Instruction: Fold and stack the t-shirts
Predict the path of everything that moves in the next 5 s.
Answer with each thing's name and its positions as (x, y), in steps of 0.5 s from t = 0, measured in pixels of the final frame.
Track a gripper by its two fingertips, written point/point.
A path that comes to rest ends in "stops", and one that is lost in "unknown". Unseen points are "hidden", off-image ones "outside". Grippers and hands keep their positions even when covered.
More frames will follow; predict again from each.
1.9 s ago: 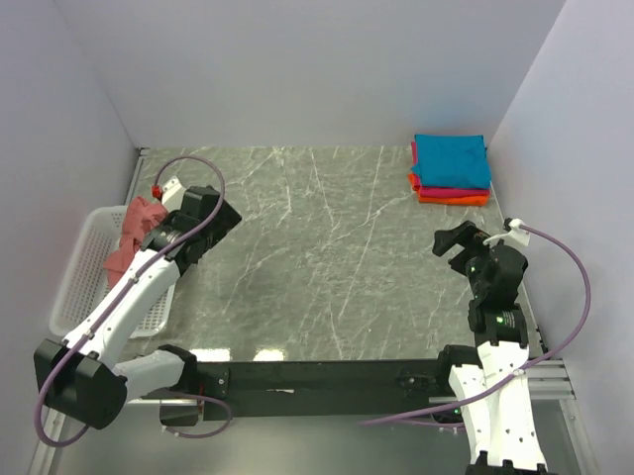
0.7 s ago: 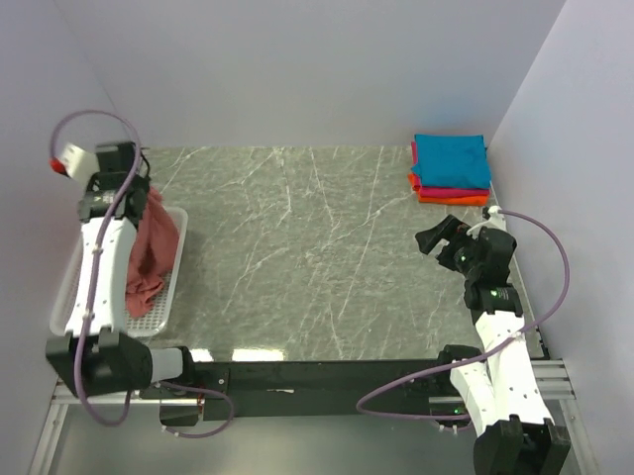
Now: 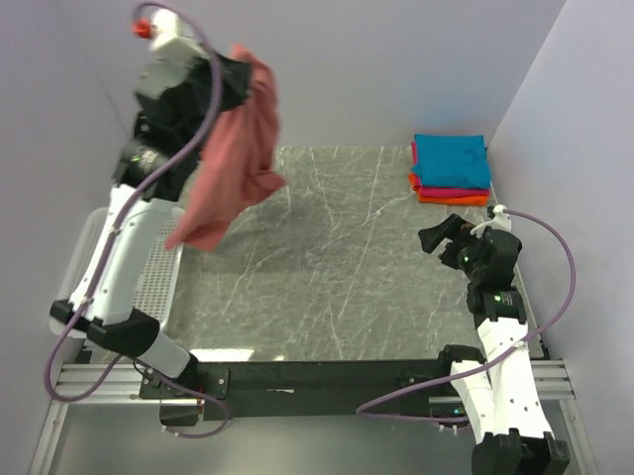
salmon red t-shirt: (233, 158) (339, 190) (320, 231) (312, 241) (311, 240) (311, 240) (311, 240) (319, 244) (345, 204) (377, 224) (370, 239)
robot's left gripper: (249, 63)/(249, 63) (287, 101)/(291, 100) (228, 206)/(257, 188) (289, 227)/(321, 222) (316, 229)/(345, 231) (316, 227)/(341, 230) (318, 230)/(322, 231) (294, 211)/(294, 211) (245, 139)/(245, 139) (170, 122)/(170, 122) (229, 84)/(229, 84)
robot's right gripper: (421, 231)/(445, 243) (426, 232)/(451, 245) (403, 241)/(429, 252) (380, 254)/(401, 267) (381, 254)/(386, 258) (383, 257)/(384, 257) (384, 257)/(384, 257) (388, 249)/(388, 249) (459, 164)/(460, 165) (610, 171)/(610, 171) (512, 95)/(513, 96)

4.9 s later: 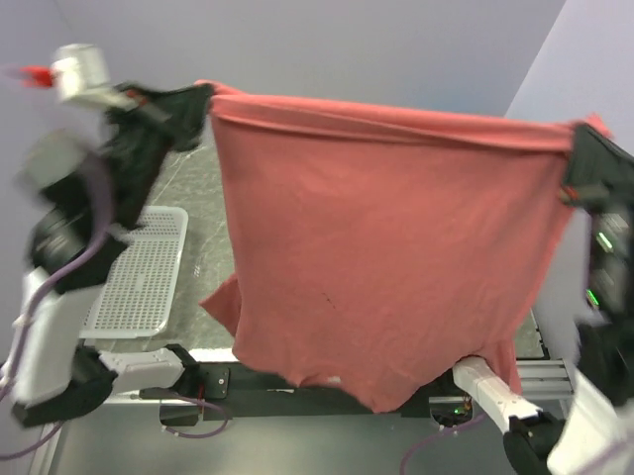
salmon red t-shirt: (378, 236) (346, 247) (319, 256) (319, 256) (319, 256) (322, 257) (325, 257) (327, 256) (324, 252) stops
robot's left gripper: (212, 82)/(212, 82) (226, 178)/(255, 166) (230, 194)/(259, 181) (246, 268)/(277, 255) (233, 275)/(262, 257) (213, 276)/(239, 253) (223, 274)/(248, 253) (215, 251)/(238, 230) (220, 204)/(243, 188) (218, 193)/(242, 177) (244, 241)/(272, 225)
robot's right gripper: (577, 115)/(577, 115) (400, 149)/(414, 155) (385, 176)/(409, 184) (362, 198)/(384, 204) (356, 212)/(378, 219) (362, 217)/(383, 226) (381, 218)/(401, 229) (388, 221)/(409, 233) (389, 227)/(410, 239) (384, 227)/(406, 238) (379, 183)/(400, 191)

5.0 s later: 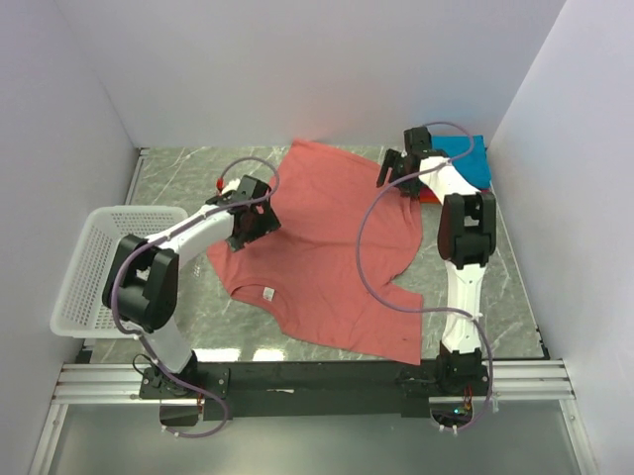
salmon red t-shirt: (323, 251) (315, 244) (312, 246) (312, 248) (312, 248) (309, 240) stops
robot's left gripper: (244, 245)/(272, 229) (237, 234)/(263, 219) (249, 185)/(275, 174) (233, 196)/(261, 182) (232, 218)/(259, 205) (221, 203)/(247, 191) (222, 197)/(249, 188) (221, 201)/(252, 187) (214, 303)/(245, 283) (216, 343)/(242, 323) (230, 341)/(237, 336)
robot's right gripper: (378, 186)/(400, 194) (382, 233)/(405, 242) (333, 301)/(357, 306) (349, 210)/(376, 217) (353, 201)/(378, 204) (378, 199)/(400, 204) (387, 195)/(409, 199) (384, 193)/(410, 200) (398, 237)/(425, 249) (403, 238)/(430, 250) (403, 240)/(430, 253)

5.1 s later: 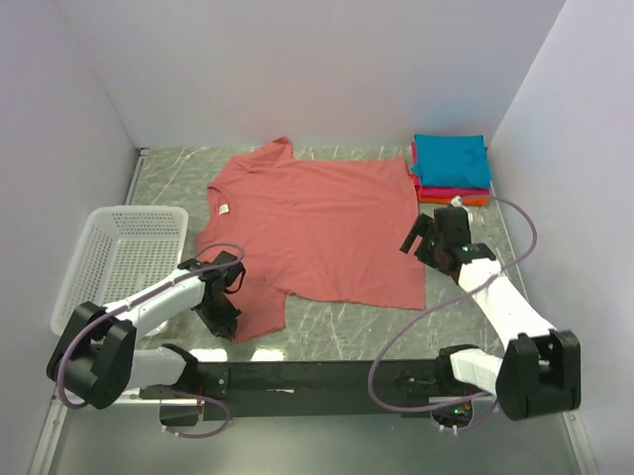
salmon red t-shirt: (307, 236) (307, 235) (308, 233) (310, 231) (312, 225) (313, 215) (313, 209) stops
robot's left gripper: (231, 337)/(231, 337) (228, 333)/(228, 333) (233, 313)/(233, 313) (237, 294)/(237, 294) (243, 255)/(243, 255) (240, 221)/(240, 221) (241, 205)/(241, 205) (242, 196)/(242, 196) (232, 198)/(254, 178) (241, 229)/(263, 209) (254, 233)/(267, 223)
robot's right gripper: (404, 247)/(430, 262) (408, 303)/(431, 323) (413, 304)/(419, 309) (419, 299)/(419, 299) (419, 270)/(419, 270) (420, 247)/(420, 247) (424, 237)/(424, 237) (418, 225)/(418, 225) (406, 208)/(427, 218) (385, 232)/(408, 243) (383, 238)/(405, 248)

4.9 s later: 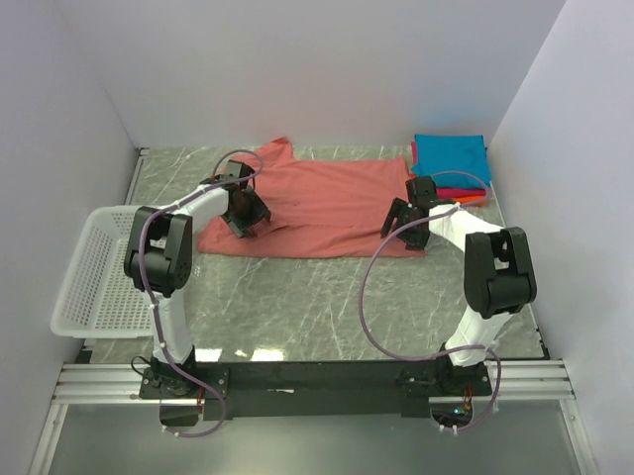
salmon red t-shirt: (313, 207) (313, 207) (313, 206) (313, 206) (313, 208) (313, 223) (309, 264) stops
robot's left gripper: (252, 235)/(269, 222) (262, 224)/(262, 224) (276, 189)/(276, 189) (255, 192)/(282, 180) (226, 225)/(252, 209) (220, 258)/(244, 238) (209, 302)/(235, 279) (233, 257)/(260, 238) (247, 239)/(274, 223) (252, 186)/(281, 178) (256, 185)/(281, 185)
robot's right gripper: (383, 236)/(405, 246) (383, 238)/(405, 248) (383, 237)/(405, 246) (386, 235)/(408, 244) (384, 225)/(407, 234) (394, 261)/(418, 270) (399, 292)/(423, 305) (388, 261)/(411, 273) (385, 251)/(407, 263) (390, 233)/(413, 244) (392, 224)/(416, 234)

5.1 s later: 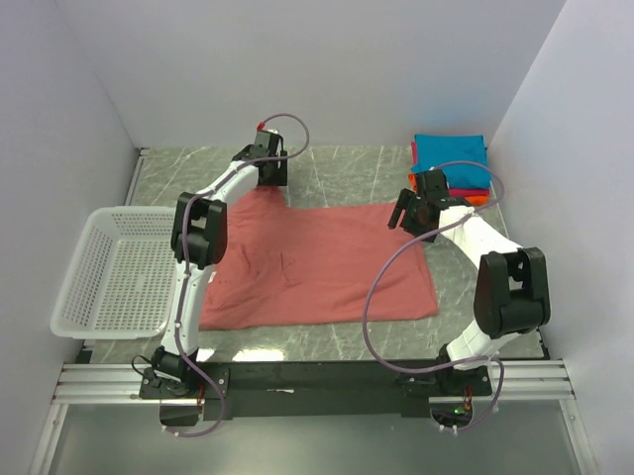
salmon red t-shirt: (309, 264) (309, 264) (309, 264) (309, 265) (309, 265) (310, 268) (312, 274) (314, 278) (314, 282) stops
robot's left gripper: (257, 182)/(280, 183) (268, 181)/(268, 181) (265, 178)/(265, 178) (260, 188)/(260, 188) (255, 193)/(255, 193) (245, 204)/(245, 204) (232, 234)/(232, 234) (225, 247)/(225, 247) (223, 270)/(223, 270) (221, 300)/(242, 288) (222, 281)/(242, 267)
robot's right gripper: (392, 227)/(415, 236) (390, 215)/(414, 225) (389, 185)/(408, 192) (392, 199)/(406, 203) (401, 206)/(401, 206) (404, 206)/(404, 206) (407, 212)/(407, 212) (408, 214)/(408, 214) (410, 229)/(410, 229) (414, 261)/(427, 264) (394, 252)/(414, 258)

